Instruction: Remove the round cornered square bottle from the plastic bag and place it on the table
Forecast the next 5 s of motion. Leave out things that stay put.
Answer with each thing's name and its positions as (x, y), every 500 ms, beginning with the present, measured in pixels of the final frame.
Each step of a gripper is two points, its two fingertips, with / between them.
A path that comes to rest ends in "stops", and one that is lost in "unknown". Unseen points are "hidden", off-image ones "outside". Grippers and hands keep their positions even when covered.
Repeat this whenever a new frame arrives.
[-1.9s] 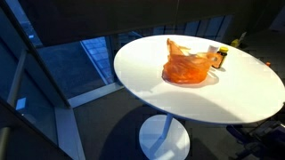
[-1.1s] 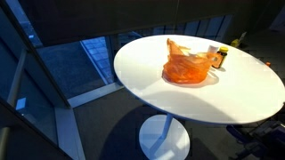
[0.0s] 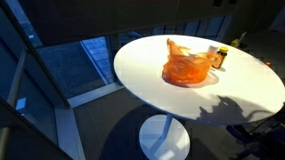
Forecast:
black robot gripper: (216, 6)/(232, 4) (211, 15)/(223, 12) (210, 16)/(222, 13) (203, 26)/(214, 22) (196, 39)/(205, 34) (191, 50)/(197, 43) (186, 55)/(191, 48) (183, 56)/(188, 49) (182, 56)/(186, 49) (181, 56)/(184, 51) (181, 54)/(184, 52)

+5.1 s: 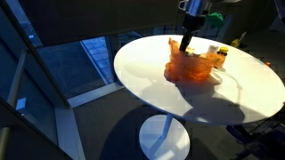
clear square bottle with blue label: (185, 64) (184, 60) (186, 48) (189, 35) (198, 28) (208, 22) (220, 23) (226, 32) (225, 40) (224, 47) (223, 50)
black robot gripper: (181, 54)/(183, 52) (180, 50)/(183, 48) (183, 40)/(186, 37) (186, 28)/(190, 25) (195, 22)/(200, 19) (205, 15)/(211, 13) (216, 16)/(223, 14) (222, 26)/(229, 24) (222, 34)/(229, 32) (221, 41)/(228, 40) (220, 43)/(227, 42)

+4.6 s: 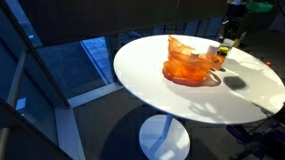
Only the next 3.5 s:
clear square bottle with blue label: (224, 48) (222, 50) (221, 52) (219, 54) stops
black robot gripper: (221, 42)/(228, 41) (220, 43)/(227, 43) (218, 45)/(226, 44) (217, 45)/(225, 45) (214, 40)/(226, 39) (211, 34)/(225, 32) (213, 27)/(227, 24) (225, 17)/(239, 15)

